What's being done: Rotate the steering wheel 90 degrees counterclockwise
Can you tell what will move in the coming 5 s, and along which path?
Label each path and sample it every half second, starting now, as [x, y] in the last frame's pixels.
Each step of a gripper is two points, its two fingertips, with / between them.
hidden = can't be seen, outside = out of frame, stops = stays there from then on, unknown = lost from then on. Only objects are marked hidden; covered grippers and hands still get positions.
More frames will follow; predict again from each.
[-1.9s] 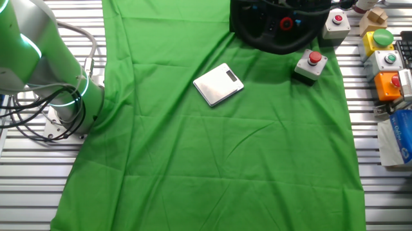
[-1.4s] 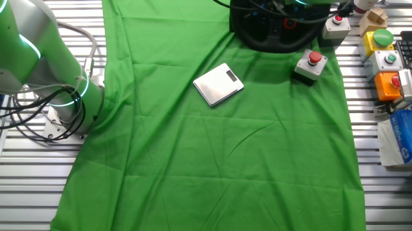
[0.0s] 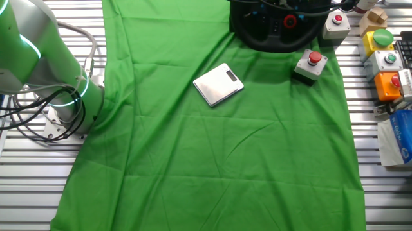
gripper: outside outside outside outside outside outside outside [277, 3]/[277, 3] [280, 9]/[280, 9] stops

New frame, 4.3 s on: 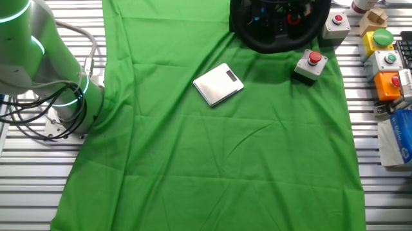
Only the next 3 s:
gripper: [279, 9]/[279, 9] [280, 10]/[280, 10] [280, 10]/[280, 10] [280, 13]/[280, 13] [274, 39]/[274, 39] [272, 49]/[272, 49] [272, 49]/[272, 49]

